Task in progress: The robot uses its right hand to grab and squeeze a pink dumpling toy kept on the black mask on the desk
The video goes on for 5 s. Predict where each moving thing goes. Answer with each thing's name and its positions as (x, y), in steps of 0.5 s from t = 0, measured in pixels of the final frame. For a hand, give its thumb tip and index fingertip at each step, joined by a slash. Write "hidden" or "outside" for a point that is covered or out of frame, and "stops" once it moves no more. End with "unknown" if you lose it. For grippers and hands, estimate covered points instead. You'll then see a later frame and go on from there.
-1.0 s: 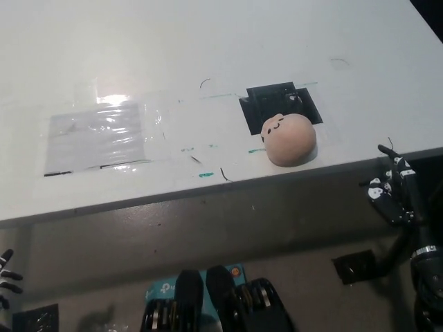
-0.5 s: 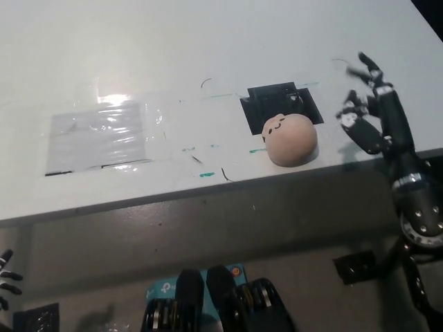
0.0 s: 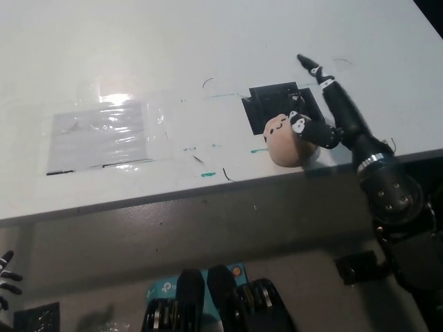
pink dumpling toy: (289, 140) (289, 140) (277, 143) (263, 146) (267, 134) (279, 74) (280, 65) (282, 93) (286, 124) (283, 133) (289, 133)
right robot hand: (291, 113)/(299, 56) (277, 126)/(289, 91) (257, 132)/(268, 101) (241, 136)/(239, 107) (246, 119)/(242, 119) (261, 55)/(255, 55) (264, 43)/(257, 46) (263, 77)/(258, 74) (259, 118)/(261, 95) (248, 131)/(259, 84) (249, 129)/(258, 78)
left robot hand: (11, 252)/(21, 279) (0, 254)/(22, 275) (0, 245)/(25, 260) (0, 242)/(26, 255) (0, 240)/(25, 253) (0, 238)/(24, 250) (0, 234)/(18, 244) (0, 230)/(12, 240) (0, 233)/(11, 243) (0, 235)/(10, 246) (0, 238)/(8, 248)

